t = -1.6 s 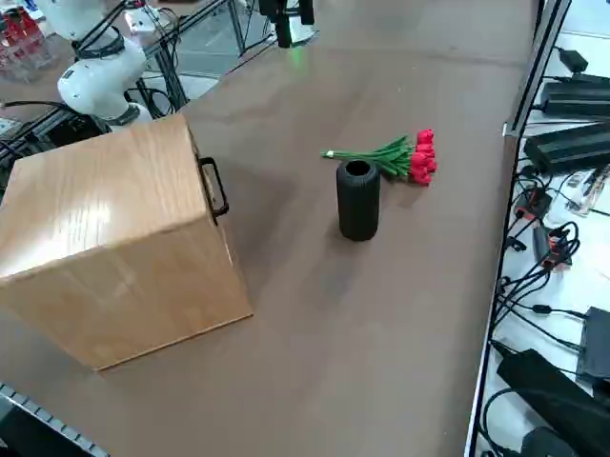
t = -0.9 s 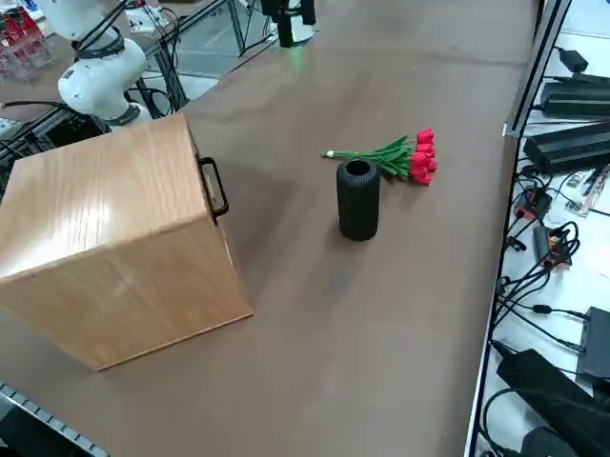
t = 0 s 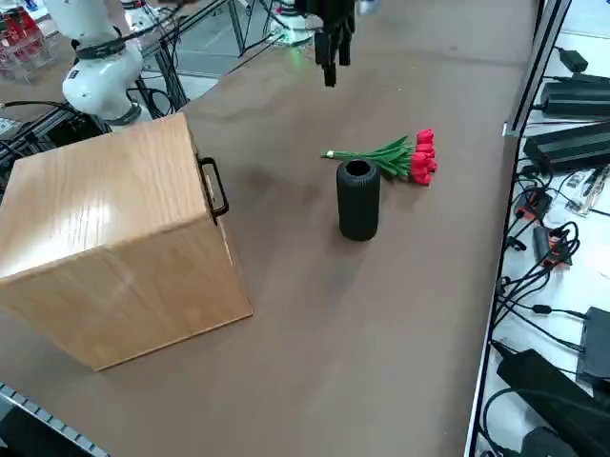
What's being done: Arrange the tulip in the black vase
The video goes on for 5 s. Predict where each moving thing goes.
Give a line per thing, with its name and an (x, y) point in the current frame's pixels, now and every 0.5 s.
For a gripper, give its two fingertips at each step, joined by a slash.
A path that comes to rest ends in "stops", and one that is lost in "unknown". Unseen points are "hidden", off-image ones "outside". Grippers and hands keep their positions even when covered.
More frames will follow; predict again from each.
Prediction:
gripper: (330, 86)/(345, 66) (344, 112)/(357, 95) (345, 137)/(357, 120) (347, 152)/(358, 135) (351, 158)/(360, 141) (353, 162)/(361, 146) (356, 164)/(364, 149) (357, 166)/(365, 151) (360, 165)/(364, 157) (362, 162)/(364, 160) (368, 157)/(369, 155)

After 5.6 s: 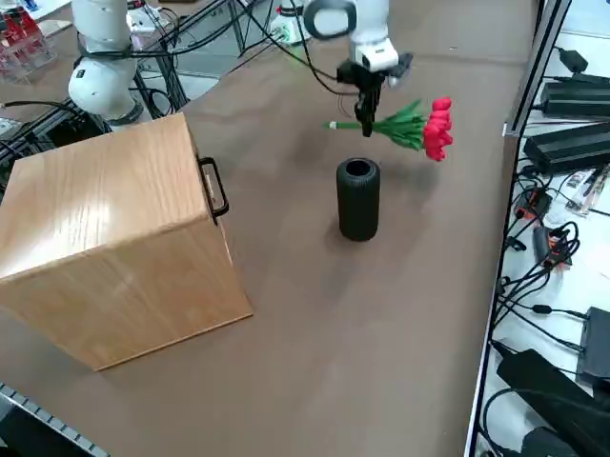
red tulip bouquet: (404, 129) (410, 96) (415, 64) (411, 47) (403, 35) (394, 28) (383, 38) (372, 48) (372, 61) (370, 70) (367, 77)
gripper: (368, 134)/(369, 131) (367, 111)/(370, 110) (370, 91)/(374, 91) (368, 81)/(373, 82) (371, 76)/(377, 77) (374, 88)/(380, 88) (366, 107)/(373, 107) (360, 107)/(367, 107) (359, 119)/(366, 120) (361, 125)/(367, 125) (354, 130)/(360, 131)

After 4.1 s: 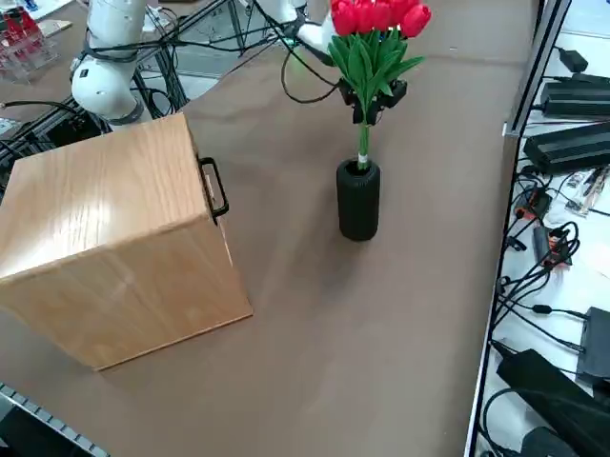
red tulip bouquet: (372, 65) (369, 72) (367, 79) (365, 86) (364, 96) (361, 110) (356, 129) (351, 149) (354, 147) (358, 146) (360, 146)
gripper: (361, 121)/(367, 121) (360, 125)/(366, 126) (353, 131)/(358, 132) (351, 142)/(356, 143) (350, 151)/(355, 152) (344, 151)/(363, 155) (335, 144)/(375, 154) (333, 139)/(373, 152) (336, 115)/(376, 132) (343, 85)/(384, 103) (345, 62)/(384, 85)

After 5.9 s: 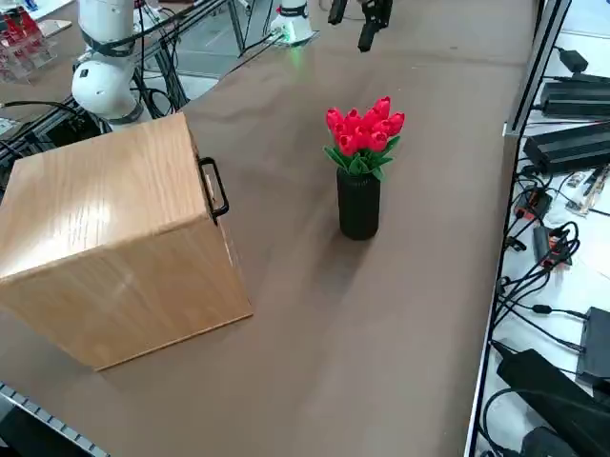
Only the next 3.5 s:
gripper: (333, 25)/(364, 52) (335, 38)/(359, 54) (328, 70)/(350, 59) (326, 67)/(345, 48) (306, 75)/(327, 52) (284, 65)/(305, 42) (276, 54)/(296, 32) (282, 47)/(300, 25)

